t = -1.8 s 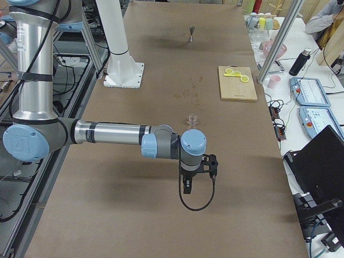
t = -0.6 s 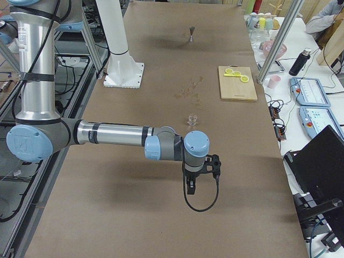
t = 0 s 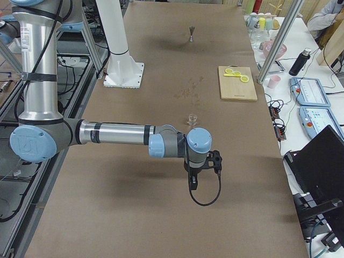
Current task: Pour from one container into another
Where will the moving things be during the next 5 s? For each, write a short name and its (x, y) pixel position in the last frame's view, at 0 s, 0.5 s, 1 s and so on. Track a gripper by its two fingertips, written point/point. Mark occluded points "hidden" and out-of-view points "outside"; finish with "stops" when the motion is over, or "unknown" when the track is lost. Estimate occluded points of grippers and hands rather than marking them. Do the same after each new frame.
robot's left gripper: outside outside outside/(193, 1) outside/(192, 2) (185, 2)/(189, 6) (178, 8)/(181, 12) (173, 13)/(176, 17) (173, 20)/(175, 24) (178, 20)/(180, 25) (182, 24)/(184, 28) (184, 24)/(186, 30)
robot's right gripper: (190, 168)/(191, 187) (197, 158)/(200, 176) (201, 145)/(206, 162) (202, 136)/(211, 151) (202, 129)/(213, 142) (198, 125)/(211, 137) (192, 126)/(206, 136) (185, 125)/(200, 133) (181, 127)/(197, 133) (182, 128)/(198, 133) (184, 124)/(199, 128)

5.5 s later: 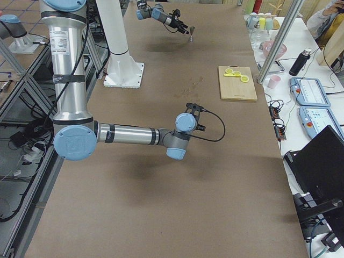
metal jigger: (191, 34) (191, 34) (191, 34) (191, 34) (191, 34) (192, 31) (197, 24) (203, 28) (202, 36) (201, 44) (197, 49)
robot's left gripper: (187, 28)/(189, 33) (189, 27)/(191, 33) (191, 31)/(192, 36) (191, 32)/(192, 37) (191, 32)/(192, 37) (193, 33)/(193, 35) (197, 23)/(197, 25) (204, 29)/(203, 30) (204, 38)/(203, 40) (203, 45)/(202, 47) (200, 50)/(199, 51)

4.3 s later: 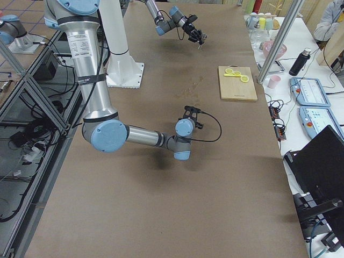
metal jigger: (202, 41) (198, 47) (195, 52) (192, 56) (189, 59) (188, 61) (187, 61) (186, 61) (185, 59) (185, 57) (186, 54)
robot's left gripper: (204, 42)/(202, 44) (202, 48)/(200, 49) (196, 55)/(195, 55) (191, 61)/(189, 62) (190, 63)/(188, 63) (190, 63)/(187, 64) (189, 63)/(186, 64) (188, 63)/(186, 64) (187, 62)/(184, 63) (186, 59)/(184, 60) (188, 55)/(186, 55)
robot's right gripper: (186, 121)/(199, 124) (187, 120)/(200, 123) (188, 120)/(199, 123) (189, 120)/(197, 123) (189, 121)/(196, 123) (189, 120)/(196, 122) (190, 118)/(197, 120) (191, 116)/(198, 119) (193, 118)/(200, 120) (194, 116)/(201, 119) (194, 115)/(202, 117)

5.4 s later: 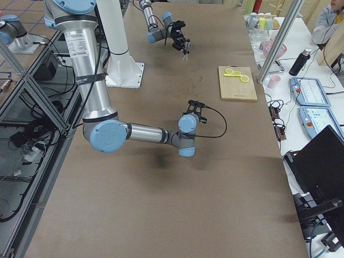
metal jigger: (187, 52) (184, 55) (182, 59) (182, 62) (182, 64) (183, 67) (183, 70) stops
robot's left gripper: (189, 53)/(186, 54) (187, 58)/(185, 58) (183, 62)/(181, 62) (184, 63)/(181, 64) (185, 66)/(182, 67) (186, 71)/(183, 72) stops
robot's right gripper: (194, 115)/(201, 117) (194, 116)/(201, 117) (195, 114)/(202, 116) (195, 113)/(203, 114) (198, 108)/(205, 109) (198, 97)/(206, 98) (198, 87)/(205, 87) (195, 79)/(202, 79) (192, 78)/(200, 78) (188, 74)/(195, 74) (182, 72)/(190, 72)

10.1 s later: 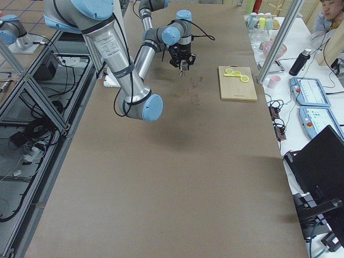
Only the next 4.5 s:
metal jigger: (183, 69) (183, 69) (183, 69) (183, 69) (183, 69) hidden hidden hidden hidden (210, 40)
small clear glass cup: (184, 66) (184, 64) (184, 63) (185, 62) (187, 61) (190, 66) (192, 70) hidden hidden hidden
robot's left gripper: (186, 71)/(183, 72) (186, 71)/(183, 72) (186, 71)/(183, 72) (186, 71)/(183, 72) (186, 71)/(183, 72) (188, 69)/(186, 70) (198, 57)/(196, 58) (207, 51)/(204, 52) (212, 45)/(210, 46) (212, 41)/(210, 42)
robot's right gripper: (180, 70)/(188, 70) (181, 69)/(188, 70) (181, 67)/(188, 67) (182, 64)/(190, 65) (183, 64)/(191, 64) (186, 67)/(194, 67) (190, 75)/(198, 74) (199, 86)/(207, 86) (200, 86)/(208, 87) (201, 89)/(209, 90)

